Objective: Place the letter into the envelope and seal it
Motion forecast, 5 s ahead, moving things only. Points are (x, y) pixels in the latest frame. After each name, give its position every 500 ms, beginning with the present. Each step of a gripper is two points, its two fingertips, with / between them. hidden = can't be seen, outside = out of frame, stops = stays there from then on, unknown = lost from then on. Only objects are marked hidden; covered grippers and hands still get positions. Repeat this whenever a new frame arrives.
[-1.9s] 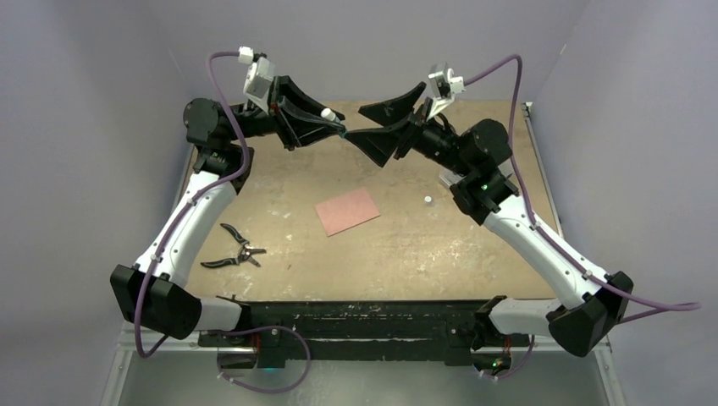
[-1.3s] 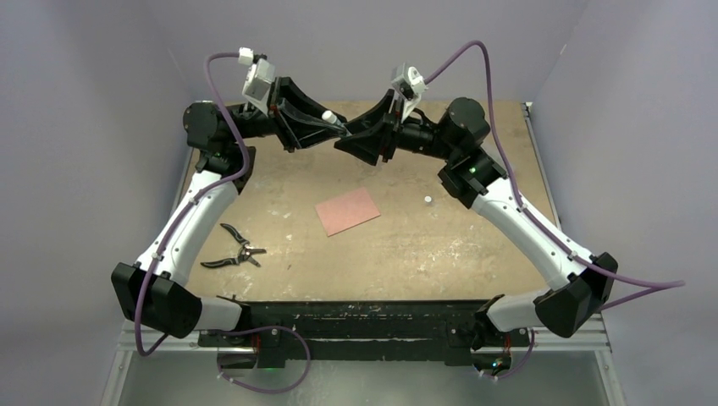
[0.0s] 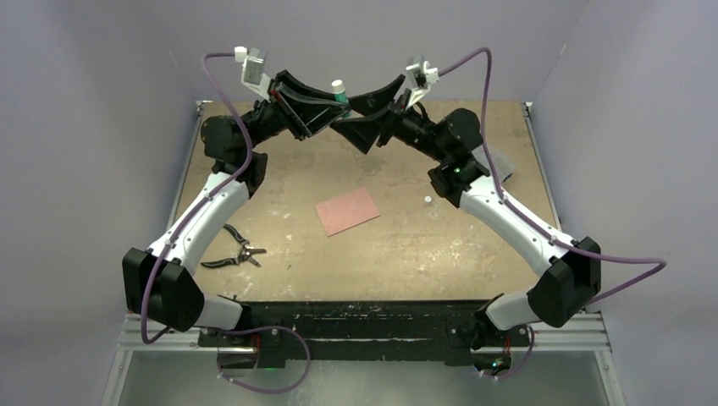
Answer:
green and white glue stick: (341, 95) (350, 118) (351, 125) (351, 127) (351, 126) (353, 120) (361, 105) (363, 99) (357, 105) (358, 109) (357, 118)
robot's left gripper: (349, 99)/(349, 104) (356, 119)/(356, 125) (356, 127)/(356, 133) (356, 128)/(356, 134) (356, 125)/(356, 131) (355, 111)/(357, 122) (355, 108)/(353, 117) (362, 107)/(357, 111) (361, 103)/(354, 105) (361, 104)/(359, 104) (357, 120)/(358, 123)
robot's right gripper: (331, 123)/(342, 102) (344, 140)/(351, 125) (347, 118)/(359, 104) (342, 119)/(352, 107) (341, 118)/(347, 109) (347, 108)/(350, 105) (361, 88)/(363, 86) (363, 83)/(365, 81) (355, 89)/(357, 88) (355, 90)/(361, 88) (382, 95)/(402, 102)

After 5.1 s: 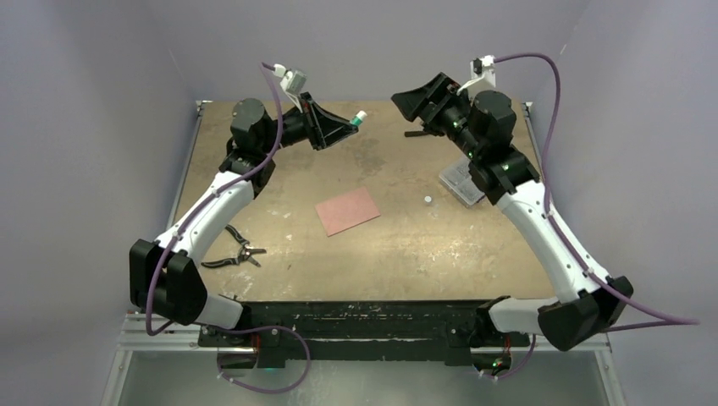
green and white glue stick: (356, 121) (353, 130) (351, 138) (352, 140) (353, 143) (357, 140) (360, 138) stops
small white glue cap: (427, 201) (427, 201) (427, 201) hidden hidden hidden (377, 141) (376, 137) (376, 132) (376, 131) (375, 125)
robot's left gripper: (354, 124)/(356, 126) (348, 141)/(351, 143) (348, 141)/(351, 143) (348, 141)/(351, 143) (351, 148)/(354, 152) (356, 145)/(358, 149) (358, 139)/(360, 143) stops
robot's right gripper: (395, 97)/(416, 106) (414, 191)/(437, 198) (420, 201)/(434, 203) (427, 199)/(430, 200) (396, 156)/(398, 157) (377, 149)/(378, 149) (379, 142)/(380, 142) (378, 135)/(379, 135) (378, 132)/(378, 132) (378, 131)/(378, 131) (376, 126)/(376, 126)

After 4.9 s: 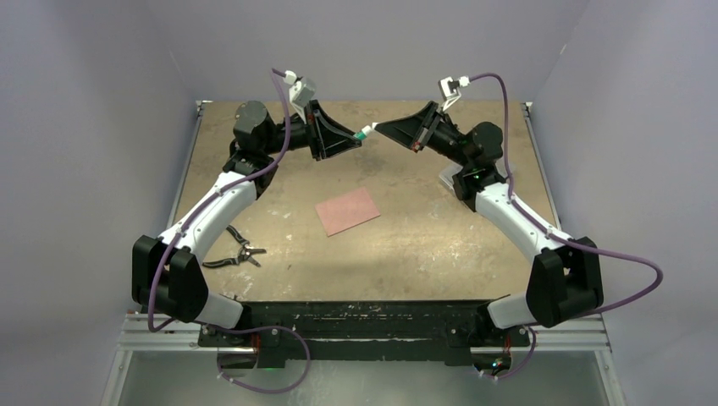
green and white glue stick: (360, 135) (358, 136) (358, 133) (359, 132) (354, 135) (353, 152) (354, 157) stops
small white glue cap: (375, 126) (374, 125) (373, 124) (370, 124) (362, 125) (360, 146) (359, 151) (358, 154) (356, 157) (355, 155) hidden
robot's left gripper: (360, 137)/(361, 141) (357, 137)/(360, 141) (356, 135)/(358, 139) (358, 135)/(360, 139) (357, 139)/(358, 143) (355, 154)/(356, 158) (356, 158)/(357, 162) (355, 158)/(356, 162) (355, 163)/(356, 166) (355, 161)/(356, 165) (355, 156)/(356, 161)
robot's right gripper: (376, 126)/(376, 126) (375, 124)/(375, 125) (375, 125)/(376, 126) (371, 125)/(372, 126) (365, 124)/(365, 124) (363, 142)/(365, 142) (361, 151)/(362, 151) (358, 154)/(359, 153) (356, 160)/(358, 159) (353, 157)/(355, 156) (343, 151)/(350, 151)

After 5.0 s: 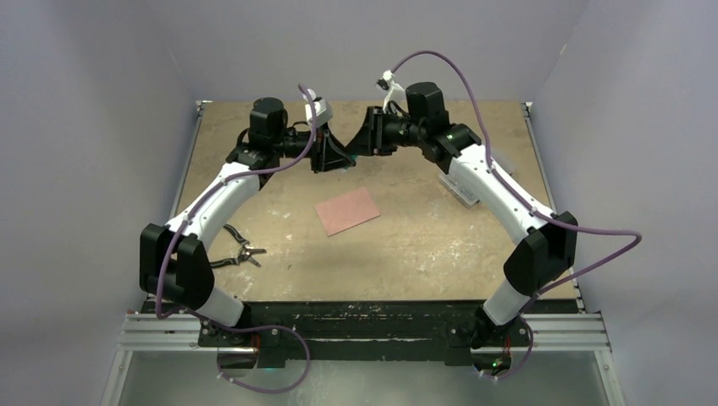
robot's left gripper: (355, 157)/(356, 161) (353, 156)/(354, 161) (348, 139)/(356, 156) (351, 146)/(357, 162) (353, 154)/(355, 162) (353, 157)/(354, 162) (351, 160)/(352, 164) (352, 160)/(353, 165) (355, 152)/(356, 156) stops
robot's right gripper: (344, 151)/(351, 151) (344, 153)/(348, 153) (346, 148)/(350, 150) (348, 151)/(350, 152) (352, 148)/(354, 150) (350, 148)/(360, 156) (365, 148)/(371, 153) (364, 152)/(366, 153) stops

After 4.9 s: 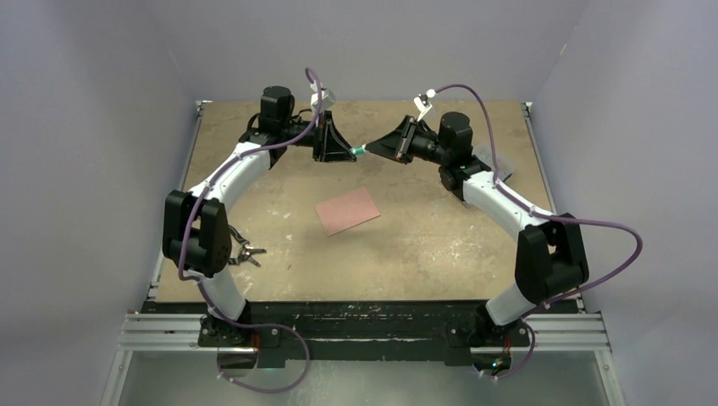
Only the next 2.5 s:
green and white glue stick: (357, 151) (371, 158) (386, 164) (403, 173) (422, 182) (441, 191)
small white glue cap: (365, 147) (377, 153) (390, 159) (404, 166) (420, 174) (436, 181)
robot's left gripper: (360, 153)/(360, 156) (368, 156)/(369, 160) (377, 165)/(381, 164) (409, 188)/(414, 186) (414, 196)/(422, 192) (412, 194)/(425, 191)
robot's right gripper: (363, 153)/(364, 153) (379, 157)/(395, 167) (419, 135)/(441, 147) (425, 149)/(447, 160) (425, 154)/(448, 164) (427, 155)/(450, 165)

